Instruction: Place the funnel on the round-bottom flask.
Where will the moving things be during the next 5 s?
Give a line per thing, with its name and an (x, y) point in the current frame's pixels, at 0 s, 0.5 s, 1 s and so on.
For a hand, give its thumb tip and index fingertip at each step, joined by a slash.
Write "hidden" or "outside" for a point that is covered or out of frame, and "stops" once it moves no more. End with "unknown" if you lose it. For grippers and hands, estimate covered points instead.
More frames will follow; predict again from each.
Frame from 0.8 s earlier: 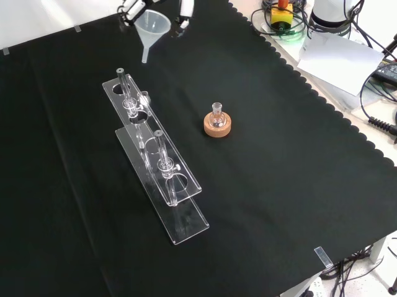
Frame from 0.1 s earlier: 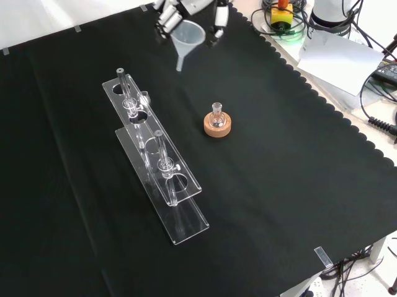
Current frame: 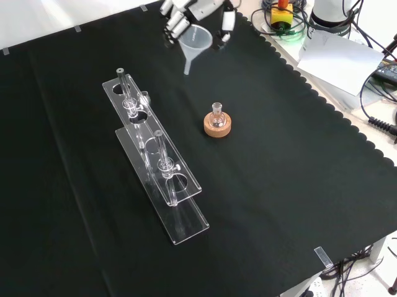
translucent plastic funnel: (194, 44) (212, 59) (216, 68) (218, 72) (219, 76) (220, 80) (220, 83) (219, 86) (218, 89) stops
white five-fingered robot hand: (218, 48)/(169, 45) (234, 62)/(189, 62) (238, 71)/(195, 72) (238, 74)/(196, 77) (239, 79)/(197, 82) (239, 82)/(198, 86) (239, 85)/(199, 89) (238, 88)/(198, 92) (237, 90)/(197, 95) stops

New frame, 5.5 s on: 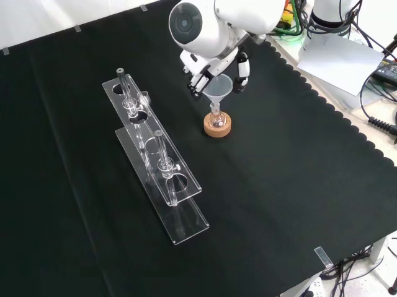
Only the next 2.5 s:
white five-fingered robot hand: (236, 91)/(196, 97) (239, 91)/(197, 98) (239, 93)/(196, 99) (239, 89)/(194, 95) (238, 85)/(192, 89) (238, 84)/(192, 86)

